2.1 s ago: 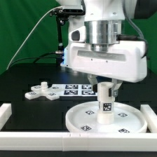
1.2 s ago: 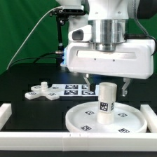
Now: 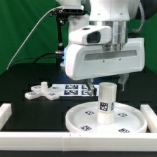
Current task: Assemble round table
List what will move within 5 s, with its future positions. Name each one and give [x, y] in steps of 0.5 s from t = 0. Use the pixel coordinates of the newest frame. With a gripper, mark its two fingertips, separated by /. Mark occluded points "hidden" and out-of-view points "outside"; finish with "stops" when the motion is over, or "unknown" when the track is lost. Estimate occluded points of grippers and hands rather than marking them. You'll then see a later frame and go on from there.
gripper: [94, 95]/[117, 91] [95, 94]/[114, 91] [97, 94]/[113, 94] [100, 93]/[114, 96] [102, 93]/[111, 96] [98, 90]/[123, 94] [95, 89]/[123, 89] [91, 91]/[114, 89] [99, 94]/[118, 89] [100, 94]/[117, 90] [101, 93]/[116, 92]

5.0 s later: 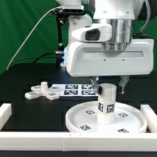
gripper: [101, 93]/[116, 92] [98, 92]/[114, 94] [99, 92]/[110, 95] [99, 94]/[104, 98] [97, 91]/[118, 95] [94, 92]/[121, 94] [92, 93]/[119, 93] [91, 95]/[115, 93] [93, 94]/[115, 92] [96, 94]/[110, 93] [97, 94]/[114, 94]

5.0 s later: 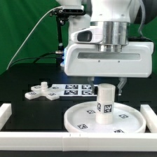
gripper: [97, 94]/[114, 94] [99, 94]/[115, 96] [101, 92]/[112, 95] [103, 93]/[110, 97] [109, 93]/[106, 98] [111, 93]/[103, 98] [114, 85]/[104, 90] [113, 86]/[104, 92] [96, 69]/[93, 72] [97, 70]/[96, 73] [74, 73]/[86, 76]

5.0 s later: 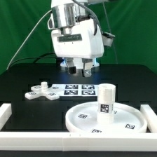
gripper: [74, 73]/[86, 76] [70, 75]/[88, 76] [49, 77]/[71, 77] [43, 78]/[66, 77] [35, 78]/[58, 78] [30, 81]/[53, 78] [31, 79]/[53, 77] [29, 81]/[51, 80] [33, 79]/[53, 79] [35, 79]/[55, 79] [34, 80]/[54, 81]

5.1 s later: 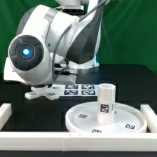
white cross-shaped table base: [44, 92] [44, 92] [44, 92] [44, 92] [45, 92] [45, 89] [45, 81] [45, 73] [39, 72] [32, 74] [32, 82]
gripper: [34, 80]/[54, 82] [33, 81]/[53, 82] [32, 81]/[52, 84] [35, 86]/[55, 88] [37, 85]/[53, 87] [42, 86]/[49, 86] [41, 71]/[48, 72] [42, 67]/[49, 67] [32, 70]/[41, 69] [28, 72]/[37, 72] [29, 77]/[38, 77]

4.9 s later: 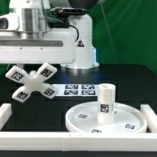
white cross-shaped table base: [32, 82] [29, 82] [32, 88] [21, 82] [33, 89] [42, 91] [39, 103] [40, 106] [37, 115] [40, 111] [39, 113]
gripper: [29, 79]/[38, 79] [25, 80]/[35, 80] [27, 86]/[36, 87] [15, 81]/[25, 83] [27, 88]/[37, 90] [37, 91]/[46, 92] [34, 101]/[44, 102] [35, 108]/[44, 110] [30, 108]/[49, 112] [25, 96]/[51, 100] [25, 88]/[51, 91]

